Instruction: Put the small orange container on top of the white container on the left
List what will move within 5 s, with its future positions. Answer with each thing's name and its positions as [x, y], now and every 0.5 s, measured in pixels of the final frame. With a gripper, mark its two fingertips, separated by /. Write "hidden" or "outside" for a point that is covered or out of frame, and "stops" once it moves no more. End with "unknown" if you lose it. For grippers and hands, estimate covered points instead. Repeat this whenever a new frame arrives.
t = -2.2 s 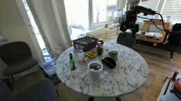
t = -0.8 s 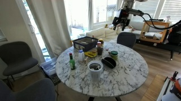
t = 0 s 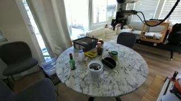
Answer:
small orange container: [99, 44] [99, 44] [99, 44] [99, 44] [99, 44] [99, 44] [99, 44] [99, 44] [96, 43] [92, 42] [89, 44]
gripper: [121, 29]/[114, 30] [112, 33]/[106, 33] [110, 33]/[104, 34] [108, 36]/[102, 36] [104, 40]/[99, 41] [102, 42]/[97, 43] [102, 43]/[97, 44] [101, 44]/[98, 44] [99, 43]/[97, 44] [93, 41]/[91, 42] [91, 42]/[89, 43]

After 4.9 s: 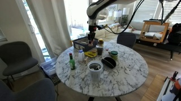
small orange container: [90, 43] [84, 45] [82, 46] [81, 46] [80, 46] [81, 47] stops
gripper: [92, 42]/[90, 43] [85, 44]/[84, 46] [83, 45]/[82, 47] [81, 45]/[80, 47] [81, 45]/[80, 46] [82, 45]/[80, 47] [82, 46]/[81, 48] [82, 47]/[81, 48] [82, 46]/[80, 48] [81, 45]/[79, 48] [81, 34]/[78, 37]

